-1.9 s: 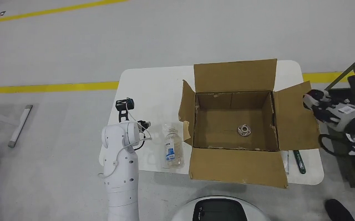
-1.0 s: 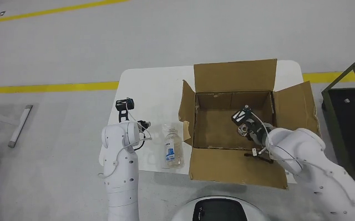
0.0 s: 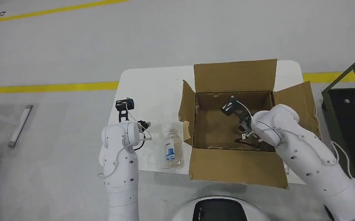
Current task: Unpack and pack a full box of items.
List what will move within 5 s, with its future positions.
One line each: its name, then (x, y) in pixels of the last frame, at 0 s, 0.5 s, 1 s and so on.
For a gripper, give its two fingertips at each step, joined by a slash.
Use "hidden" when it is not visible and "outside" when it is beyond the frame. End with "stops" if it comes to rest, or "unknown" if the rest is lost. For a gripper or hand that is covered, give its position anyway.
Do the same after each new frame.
metal flange: (244, 130) (244, 130) (244, 130) (244, 130) hidden hidden hidden hidden hidden (235, 115) (235, 114)
robot's right gripper: (241, 122)/(241, 122) (238, 130)/(248, 121) (238, 133)/(248, 123) (236, 134)/(247, 124) (236, 132)/(242, 126) (232, 132)/(240, 125) (234, 132)/(242, 125) (234, 133)/(242, 126) (234, 124)/(237, 122) (234, 112)/(236, 112) (233, 111)/(236, 111)

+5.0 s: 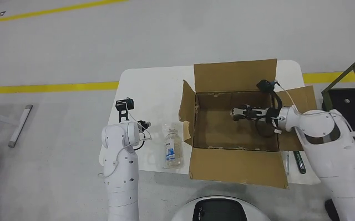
metal flange: (235, 114) (266, 88) (267, 89) (309, 76) (329, 103) (327, 133) (315, 148) (308, 152) stops
robot's right gripper: (233, 111)/(236, 111) (265, 83)/(263, 85) (266, 84)/(264, 85) (311, 66)/(312, 67) (331, 98)/(335, 99) (325, 132)/(330, 131) (310, 146)/(315, 144) (307, 150)/(311, 148) (303, 154)/(313, 149) (316, 134)/(328, 131) outside

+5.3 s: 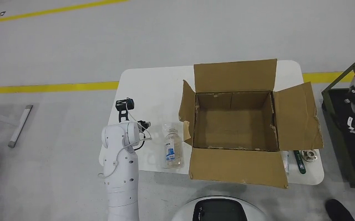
robot's left gripper: (122, 128)/(152, 124) (122, 128)/(152, 124) (131, 133)/(162, 128) (133, 136)/(163, 131) (132, 135)/(164, 132) (133, 136)/(165, 135) (136, 139)/(168, 136) (145, 147)/(176, 146) (153, 150)/(184, 150) (154, 150)/(184, 150) (156, 152)/(185, 151)
robot's right gripper: (354, 74)/outside (354, 72)/(354, 72) (344, 71)/(344, 71) stops

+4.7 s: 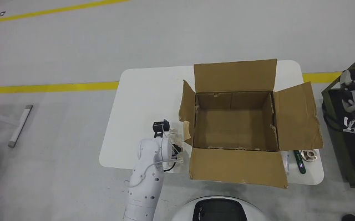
clear plastic bottle: (173, 148) (174, 148) (170, 146) (157, 138) (145, 108) (155, 81) (176, 72) (197, 85) (214, 97) (214, 104) (214, 112)
robot's left gripper: (155, 151)/(184, 150) (157, 153)/(185, 153) (162, 153)/(177, 152) (150, 147)/(166, 144) (140, 113)/(157, 109) (150, 83)/(169, 81) (165, 76)/(184, 76) (177, 77)/(197, 80) (211, 108)/(231, 113) (209, 121)/(227, 125) (207, 120)/(225, 124)
robot's right gripper: (343, 70)/(343, 70) (343, 70)/(343, 70) (343, 70)/(343, 70) (343, 70)/(343, 70) (339, 71)/(339, 70) (337, 70)/(337, 70) (337, 71)/(338, 71) (330, 74)/(330, 74) (327, 74)/(327, 74) (326, 75)/(326, 75) (316, 79)/(316, 79)

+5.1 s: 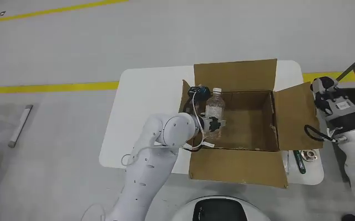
clear plastic bottle: (214, 114) (215, 118) (217, 122) (218, 123) (218, 125) (220, 128) (221, 129) stops
robot's left gripper: (208, 120)/(225, 123) (212, 128)/(230, 131) (209, 127)/(227, 129) (212, 128)/(229, 130) (209, 132)/(226, 133) (212, 132)/(229, 135) (211, 133)/(228, 136) (207, 132)/(239, 136) (201, 114)/(235, 116) (174, 110)/(208, 109) (169, 115)/(202, 112)
robot's right gripper: (313, 79)/(314, 78) (304, 88)/(304, 88) (303, 90)/(303, 90) (304, 90)/(304, 90) (306, 88)/(306, 88) (308, 87)/(308, 87) (309, 87)/(309, 87) (311, 87)/(311, 87) (309, 90)/(309, 90) (307, 92)/(308, 92) (321, 87)/(321, 87)

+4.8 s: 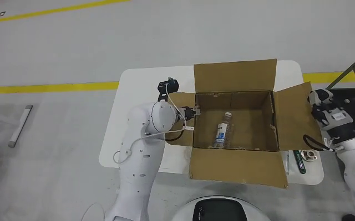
robot's right gripper: (310, 91)/(310, 91) (343, 85)/(343, 85) (350, 120)/(350, 120) (332, 136)/(333, 136) (322, 154)/(322, 154) (320, 156)/(320, 156) (309, 159)/(310, 159) (304, 155)/(309, 155) (293, 155)/(307, 154) (292, 157)/(307, 156) (291, 158)/(305, 157)

